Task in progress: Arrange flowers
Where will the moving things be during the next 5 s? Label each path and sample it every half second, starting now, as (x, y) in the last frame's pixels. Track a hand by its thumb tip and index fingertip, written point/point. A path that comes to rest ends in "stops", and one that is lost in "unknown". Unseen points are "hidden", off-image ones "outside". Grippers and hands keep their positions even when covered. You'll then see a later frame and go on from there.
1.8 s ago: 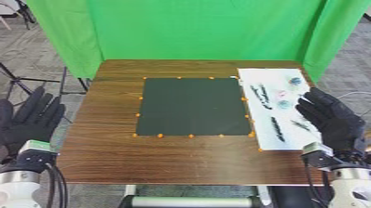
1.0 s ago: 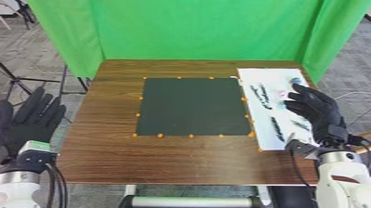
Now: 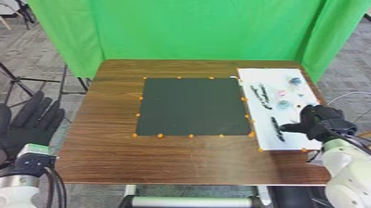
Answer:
single dark green sprig: (278, 129) (278, 129) (278, 129) (278, 130) (270, 125) (219, 114) (175, 107) (161, 114) (159, 122) stops
left black-gloved robot hand: (2, 105)/(41, 92) (3, 103)/(41, 91) (3, 103)/(41, 90) (2, 102)/(40, 90) (1, 102)/(38, 89) (0, 106)/(35, 92) (2, 105)/(37, 94) (7, 102)/(42, 92) (12, 102)/(46, 92) (14, 102)/(48, 93) (10, 104)/(46, 95)
right black-gloved robot hand: (279, 128)/(303, 116) (274, 132)/(292, 118) (272, 133)/(284, 123) (274, 131)/(280, 127) (267, 126)/(270, 123) (218, 115)/(221, 112) (173, 108)/(176, 104) (161, 114)/(163, 111) (160, 123)/(162, 119) (158, 123)/(163, 117) (157, 110)/(170, 102)

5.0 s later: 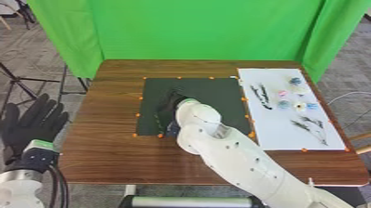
branched leafy green sprig: (310, 129) hidden (310, 129) (310, 129) (297, 121) (276, 108) (255, 95) (219, 99) (188, 114) (183, 121) (183, 119)
left black-gloved robot hand: (10, 104)/(46, 95) (1, 107)/(36, 96) (1, 107)/(36, 96) (2, 108)/(38, 97) (4, 109)/(39, 98) (6, 109)/(41, 99) (7, 110)/(42, 100) (17, 108)/(50, 99) (27, 107)/(59, 99) (29, 106)/(61, 98) (31, 107)/(62, 99)
right black-gloved robot hand: (157, 110)/(170, 102) (231, 97)/(247, 90) (297, 113)/(318, 105) (309, 128)/(324, 121) (301, 128)/(312, 122) (280, 118)/(289, 112) (259, 108)/(266, 103) (223, 108)/(228, 104) (192, 119)/(196, 117) (189, 127)/(193, 124) (187, 126)/(193, 122)

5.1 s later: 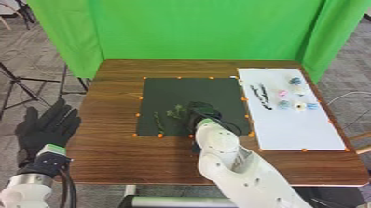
forked dark green sprig: (261, 96) (261, 96) (261, 96) (261, 96) (261, 96) (264, 97) (269, 99) (253, 106) (237, 113) (224, 119) (223, 119)
left black-gloved robot hand: (31, 107)/(62, 99) (27, 109)/(59, 101) (23, 111)/(56, 102) (24, 112)/(56, 102) (24, 112)/(57, 103) (25, 112)/(57, 103) (25, 111)/(57, 102) (24, 111)/(57, 102) (23, 111)/(56, 102) stops
right black-gloved robot hand: (186, 125)/(193, 121) (201, 115)/(212, 109) (216, 104)/(231, 96) (233, 103)/(245, 97) (250, 103)/(260, 99) (259, 103)/(267, 101) (263, 105)/(268, 103) (248, 112)/(253, 110) (233, 120)/(238, 117) (221, 125)/(226, 122) (222, 122)/(228, 117)

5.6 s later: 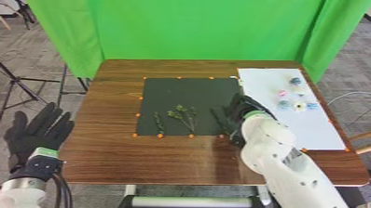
round pale blue flower: (283, 105) (283, 105) (283, 105) hidden (283, 105) hidden hidden (263, 103) (208, 102) (152, 102) (150, 114)
left black-gloved robot hand: (19, 112)/(52, 103) (20, 113)/(53, 104) (19, 113)/(52, 105) (24, 111)/(56, 101) (26, 110)/(58, 101) (28, 111)/(59, 102) (28, 112)/(60, 102) (25, 108)/(57, 99) (22, 101)/(54, 92) (23, 95)/(53, 86) (34, 92)/(62, 84)
right black-gloved robot hand: (224, 118)/(230, 111) (220, 126)/(226, 118) (223, 128)/(227, 118) (274, 109)/(282, 103) (277, 113)/(283, 102) (277, 110)/(285, 101) (280, 110)/(285, 103) (266, 108)/(269, 102) (208, 106)/(209, 99) (154, 106)/(151, 98) (152, 117)/(148, 110)

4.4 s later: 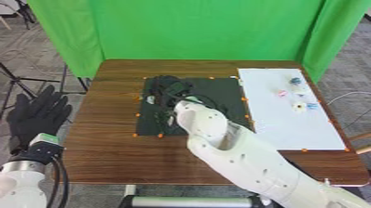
round pale blue flower: (152, 100) (151, 112) (151, 116) (151, 116) (152, 118) (153, 120) (154, 123) stops
left black-gloved robot hand: (21, 95)/(51, 86) (31, 93)/(60, 85) (35, 92)/(63, 84) (33, 92)/(60, 85) (32, 93)/(56, 85) (31, 93)/(55, 85) (30, 94)/(55, 85) (20, 95)/(51, 85) (17, 92)/(49, 81) (18, 91)/(51, 80) (20, 91)/(54, 80)
right black-gloved robot hand: (154, 104)/(152, 96) (152, 115)/(149, 107) (153, 119)/(150, 111) (154, 120)/(151, 112) (154, 121)/(150, 112) (157, 117)/(155, 105) (159, 112)/(161, 95) (229, 101)/(234, 86) (279, 105)/(286, 91) (288, 110)/(295, 96) (288, 114)/(295, 101)

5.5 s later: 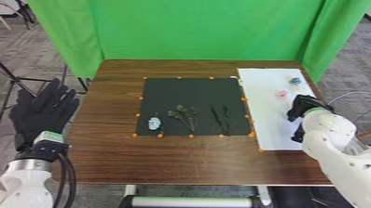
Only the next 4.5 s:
white flower with dark centre: hidden hidden hidden (185, 92) (160, 98) (157, 108) (158, 112) (158, 109) stops
left black-gloved robot hand: (23, 90)/(56, 79) (25, 91)/(58, 81) (24, 93)/(60, 83) (22, 95)/(62, 86) (37, 92)/(70, 83) (46, 89)/(75, 81) (45, 90)/(71, 81) (43, 90)/(67, 81) (36, 92)/(64, 83) (23, 98)/(55, 88)
right black-gloved robot hand: (289, 118)/(296, 105) (284, 115)/(286, 106) (253, 106)/(252, 100) (188, 94)/(185, 87) (161, 101)/(158, 93) (159, 111)/(155, 103) (159, 115)/(155, 106) (160, 114)/(155, 101) (169, 98)/(169, 82) (247, 86)/(250, 72)

